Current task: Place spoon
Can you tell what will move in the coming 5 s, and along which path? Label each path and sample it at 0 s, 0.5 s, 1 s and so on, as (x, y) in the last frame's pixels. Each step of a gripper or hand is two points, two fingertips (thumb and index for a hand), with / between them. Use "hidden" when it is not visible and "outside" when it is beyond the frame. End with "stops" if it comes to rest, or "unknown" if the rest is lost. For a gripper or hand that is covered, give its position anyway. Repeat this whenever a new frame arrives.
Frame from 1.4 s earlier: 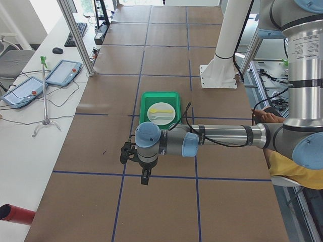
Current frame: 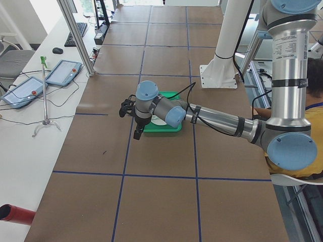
yellow spoon: hidden hidden (160, 111) (160, 111) (160, 111) (160, 111) (161, 111) (162, 111) (163, 108) (162, 102) (162, 97)
robot gripper: (136, 140)/(137, 138) (144, 126)/(145, 124) (151, 116)/(152, 114) (155, 116)/(156, 114) (158, 115)/(158, 113) (160, 115)/(160, 113) (161, 114)/(161, 112) (162, 113)/(162, 112) (163, 110)/(163, 109) (162, 104)/(162, 103) (162, 99)/(162, 97)

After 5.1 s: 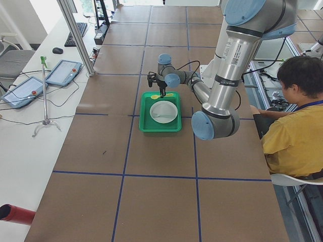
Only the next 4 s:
robot gripper: (162, 98)/(162, 96) (162, 98)/(163, 96) (156, 99)/(157, 97) (150, 100)/(151, 98) (138, 121)/(139, 118) (138, 148)/(139, 145) (144, 175)/(145, 173) (147, 180)/(147, 178) (148, 183)/(149, 180)
human hand: (254, 111)/(250, 106) (254, 111)/(250, 106) (254, 111)/(250, 106) (254, 111)/(250, 105) (255, 111)/(250, 106) (257, 115)/(252, 111) (259, 120)/(255, 118) (260, 121)/(255, 120) (261, 122)/(256, 120)

